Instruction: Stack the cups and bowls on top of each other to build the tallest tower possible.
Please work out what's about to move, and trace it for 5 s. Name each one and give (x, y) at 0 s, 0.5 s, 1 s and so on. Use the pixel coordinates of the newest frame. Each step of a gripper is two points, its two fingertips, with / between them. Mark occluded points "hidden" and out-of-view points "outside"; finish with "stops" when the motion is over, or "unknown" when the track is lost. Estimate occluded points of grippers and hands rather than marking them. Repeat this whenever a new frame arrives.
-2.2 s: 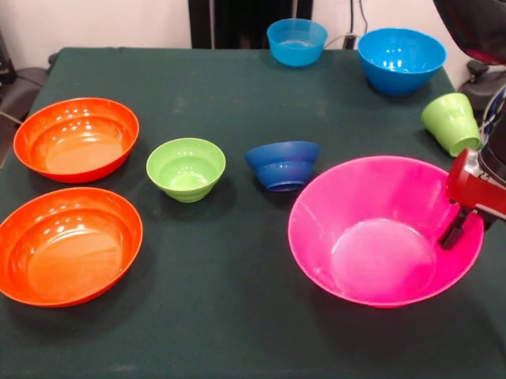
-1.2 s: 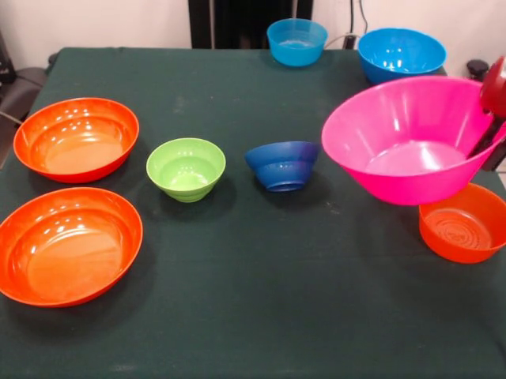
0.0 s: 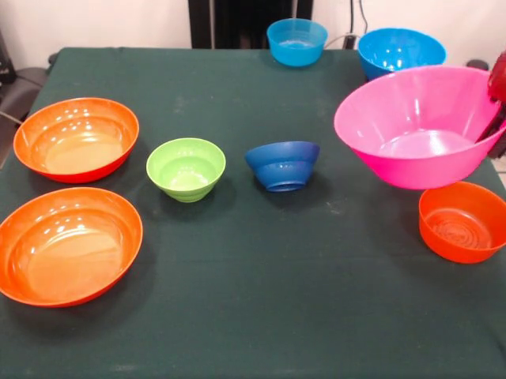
large pink bowl: (422, 126) (410, 145) (407, 149) (412, 151) (427, 148) (445, 145) (457, 161) (451, 185) (450, 196) stops
robot gripper: (478, 144)/(493, 156) (458, 168)/(473, 178) (452, 171)/(467, 181) (460, 170)/(475, 179) (479, 163)/(494, 174) (498, 162)/(503, 173) (504, 181)/(504, 191) (504, 208)/(504, 217) (504, 217)/(504, 226) stops

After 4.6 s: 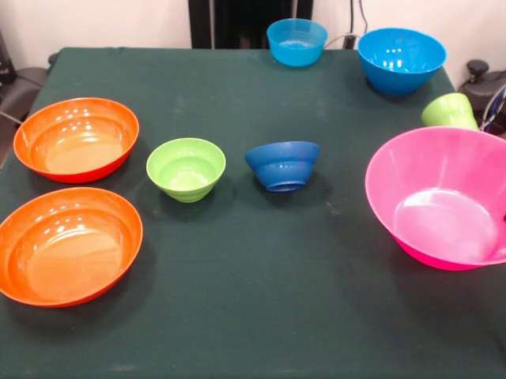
large pink bowl: (451, 197) (449, 195) (436, 176) (409, 121) (399, 77) (407, 116) (422, 191) (425, 227) (418, 208) (417, 181) (440, 136)
small orange bowl: hidden hidden (463, 220) (463, 220) (463, 220) (463, 220) (463, 220) hidden (488, 204) (492, 207) (493, 207)
robot gripper: (504, 219)/(504, 227) (504, 215)/(504, 224) (494, 195)/(502, 204) (469, 142)/(483, 152) (467, 83)/(479, 104) (472, 122)/(484, 148) (484, 209)/(500, 222) (483, 240)/(497, 246) (474, 234)/(489, 242) (471, 210)/(488, 220) (501, 164)/(504, 175)

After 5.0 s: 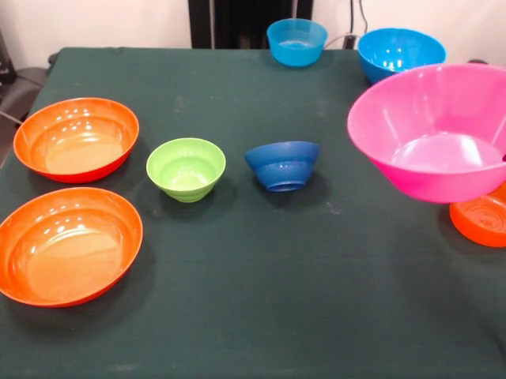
large pink bowl: (443, 131) (460, 138) (467, 156) (470, 178) (465, 166) (456, 148) (381, 126) (270, 98) (252, 78) (273, 82) (279, 88)
robot gripper: (504, 159)/(504, 170) (504, 163)/(504, 173) (504, 179)/(504, 189) (504, 197)/(504, 207) (504, 187)/(504, 196) (504, 167)/(504, 178) (436, 139)/(442, 155) (324, 102)/(334, 125) (304, 82)/(315, 106) (325, 84)/(336, 107) (331, 90)/(343, 113)

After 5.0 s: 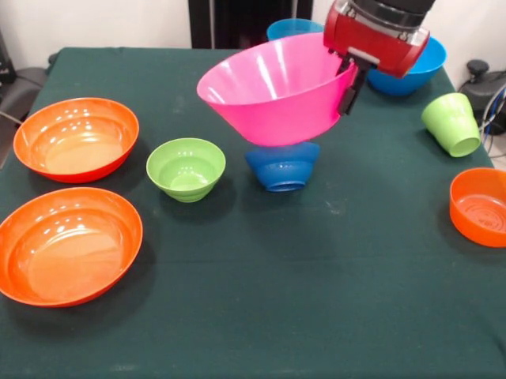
large pink bowl: (279, 88) (258, 129) (255, 158) (254, 168) (265, 144) (290, 86) (282, 49) (270, 38) (228, 34) (175, 25) (153, 24)
small dark blue bowl: (282, 165) (288, 182) (295, 185) (292, 180) (296, 179) (306, 180) stops
robot gripper: (331, 90)/(343, 113) (315, 135)/(327, 154) (310, 170)/(323, 183) (311, 185)/(325, 193) (323, 155)/(337, 168) (355, 86)/(367, 108) (349, 33)/(362, 62) (338, 21)/(351, 51) (290, 18)/(302, 45) (231, 14)/(242, 37) (207, 13)/(219, 34)

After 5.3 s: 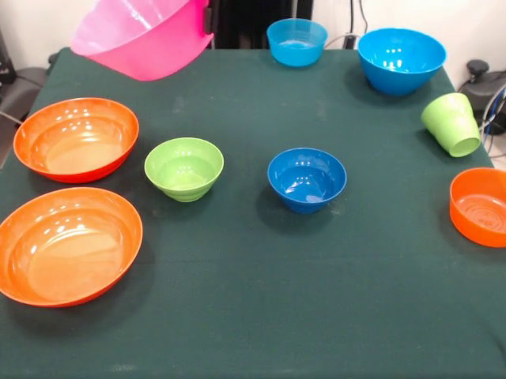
large pink bowl: (143, 26) (110, 37) (120, 43) (128, 49) (121, 53) (81, 49) (64, 51) (68, 56) (77, 67) (83, 74) (82, 75)
robot gripper: (197, 13)/(209, 33) (166, 22)/(182, 38) (178, 31)/(194, 44) (188, 39)/(203, 51) (179, 42)/(194, 55) (132, 35)/(149, 52) (112, 35)/(130, 52) (118, 39)/(137, 56) (129, 51)/(147, 68) (135, 59)/(154, 74) (134, 59)/(153, 75)

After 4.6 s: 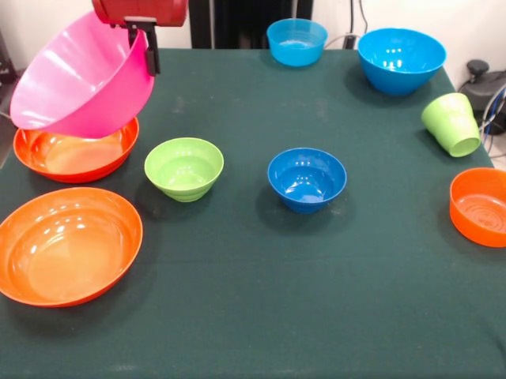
large pink bowl: (83, 74) (81, 75) (59, 75) (20, 64) (16, 64) (19, 65) (82, 98) (67, 135) stops
wide shallow orange bowl: (76, 140) (76, 140) (76, 140) (76, 140) (76, 140) (76, 140) (87, 133) (73, 151) stops
robot gripper: (135, 59)/(154, 75) (134, 59)/(153, 75) (109, 57)/(128, 72) (66, 44)/(85, 59) (61, 42)/(79, 58) (64, 43)/(83, 58) (58, 56)/(98, 58) (60, 61)/(106, 58) (59, 60)/(106, 58) (87, 67)/(134, 64) (124, 77)/(172, 72)

